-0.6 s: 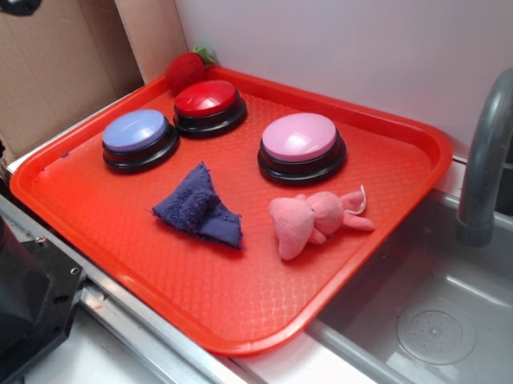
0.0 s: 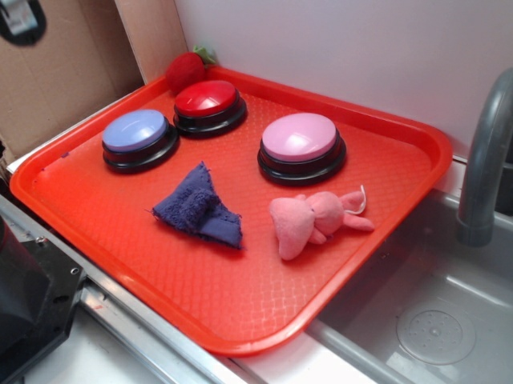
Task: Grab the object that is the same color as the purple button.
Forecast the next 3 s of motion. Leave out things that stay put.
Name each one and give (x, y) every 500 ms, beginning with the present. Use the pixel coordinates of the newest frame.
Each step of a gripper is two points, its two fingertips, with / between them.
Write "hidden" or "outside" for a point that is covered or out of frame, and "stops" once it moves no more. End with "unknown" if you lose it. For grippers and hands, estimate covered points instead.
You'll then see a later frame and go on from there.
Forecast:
dark purple cloth: (198, 210) (198, 210) (198, 210) (198, 210) (199, 207) (197, 201) (181, 199)
robot's right gripper: (13, 23)/(40, 39) (116, 88)/(111, 132) (188, 146)/(171, 196) (225, 194)/(200, 242) (230, 205)/(207, 246) (222, 211)/(210, 236) (189, 187)/(190, 210)

